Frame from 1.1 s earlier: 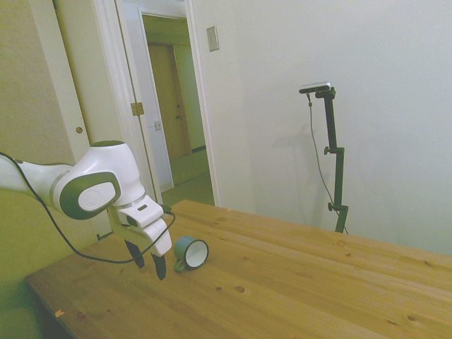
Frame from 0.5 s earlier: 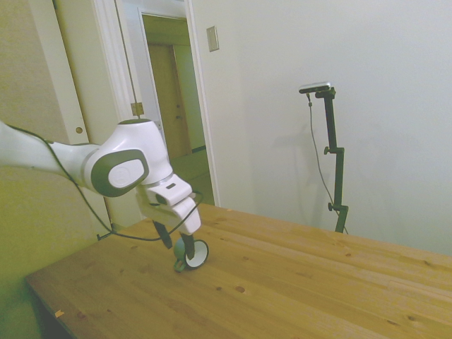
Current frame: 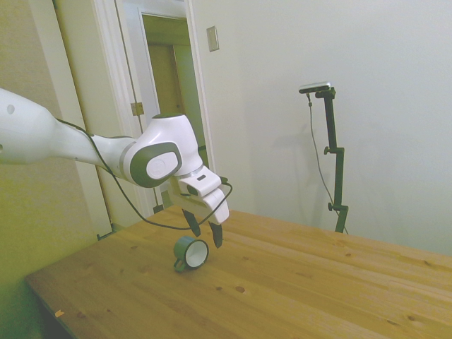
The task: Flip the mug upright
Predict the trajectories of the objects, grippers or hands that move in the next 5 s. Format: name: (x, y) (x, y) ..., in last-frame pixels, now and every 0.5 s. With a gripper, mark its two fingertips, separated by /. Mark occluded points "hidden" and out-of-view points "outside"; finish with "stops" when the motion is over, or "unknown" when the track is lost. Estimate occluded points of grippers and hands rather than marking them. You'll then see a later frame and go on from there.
green enamel mug: (191, 254) (191, 254) (191, 254) (191, 254) (191, 254) (191, 254) (191, 254) (191, 254) (188, 252) (185, 251) (184, 247)
gripper: (221, 244)/(202, 233) (214, 242)/(197, 228) (211, 254)/(194, 236) (205, 253)/(189, 234) (198, 252)/(183, 232) (193, 251)/(178, 230) (189, 247)/(175, 226) (188, 246)/(174, 225) (187, 246)/(175, 228) (185, 243)/(178, 233) (181, 237)/(181, 236)

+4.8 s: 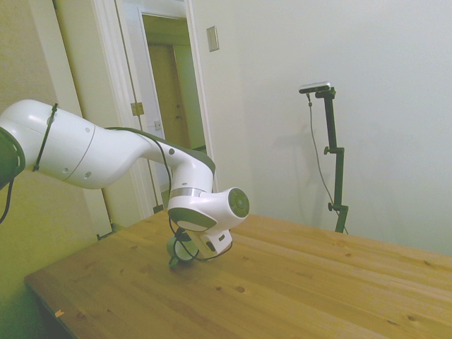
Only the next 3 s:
green enamel mug: (183, 249) (185, 243) (186, 247) (188, 253) (192, 260) (196, 268) (198, 270)
gripper: (182, 239)/(180, 236) (182, 230)/(182, 230) (180, 232)/(180, 232) (182, 242)/(182, 242) (186, 251)/(186, 251) (189, 255)/(189, 255) (192, 255)/(188, 253)

